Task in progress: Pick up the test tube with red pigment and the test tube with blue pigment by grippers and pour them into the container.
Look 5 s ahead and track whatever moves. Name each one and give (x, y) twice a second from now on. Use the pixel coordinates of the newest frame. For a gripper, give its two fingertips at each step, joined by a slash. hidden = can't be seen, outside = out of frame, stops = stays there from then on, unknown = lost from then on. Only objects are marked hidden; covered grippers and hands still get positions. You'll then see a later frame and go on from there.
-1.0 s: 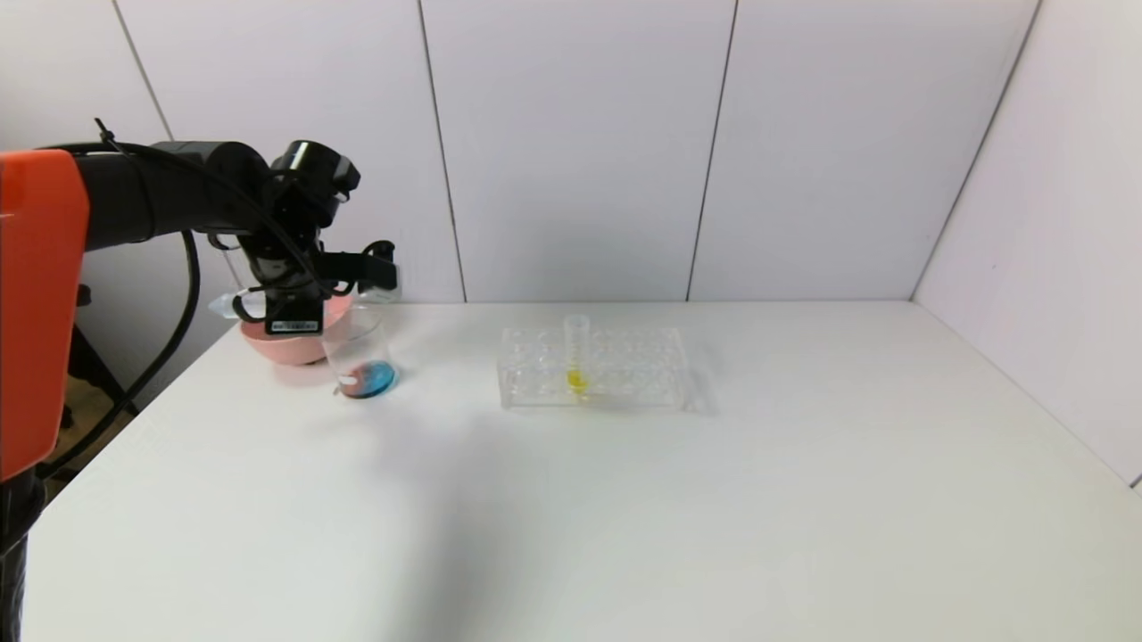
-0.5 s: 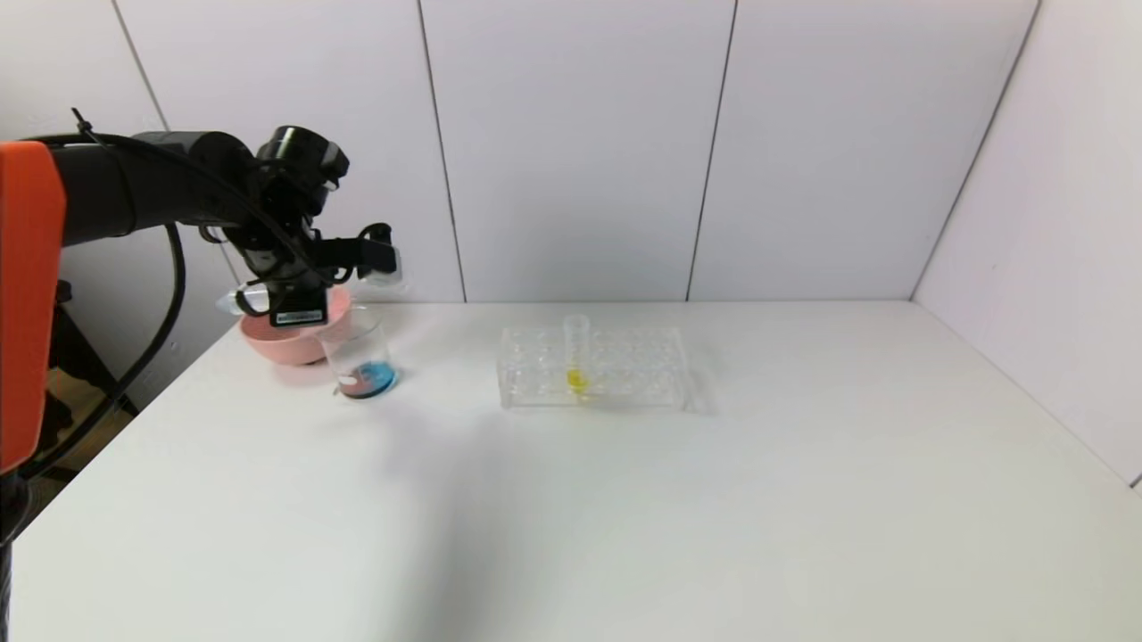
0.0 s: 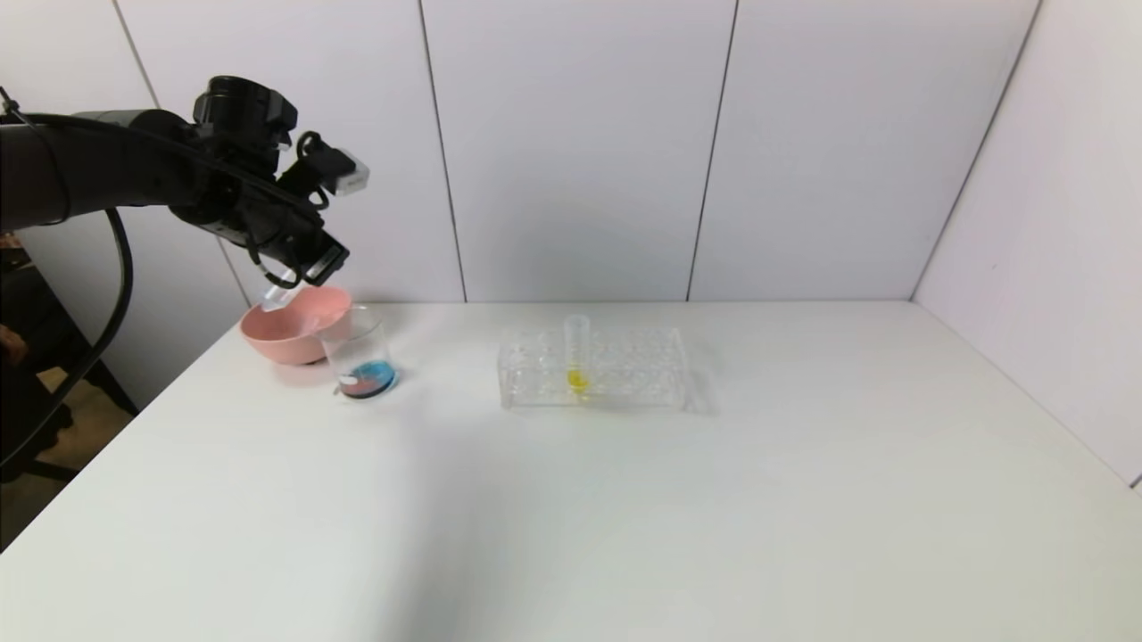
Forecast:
clear plastic test tube: (302, 250) (303, 263) (246, 293) (213, 290) (245, 273) (259, 276) (288, 308) (303, 326) stops
robot's left gripper: (321, 250)/(335, 262) (309, 235)/(328, 236) (231, 259)/(254, 258) (195, 267)/(218, 265) (234, 238)/(255, 236) (252, 247)/(270, 245) (249, 255)/(283, 251) (234, 245)/(307, 235) (312, 235)/(377, 231) (288, 237)/(364, 238) (19, 168)/(155, 173)

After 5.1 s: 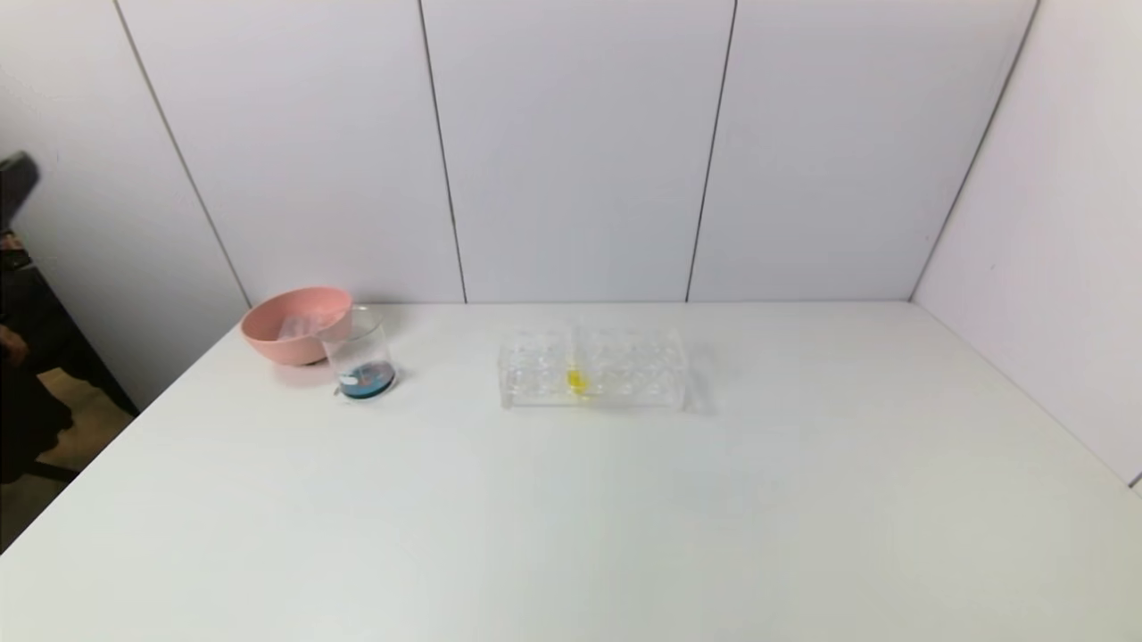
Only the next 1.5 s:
robot's left gripper: outside/(37, 166) outside outside outside

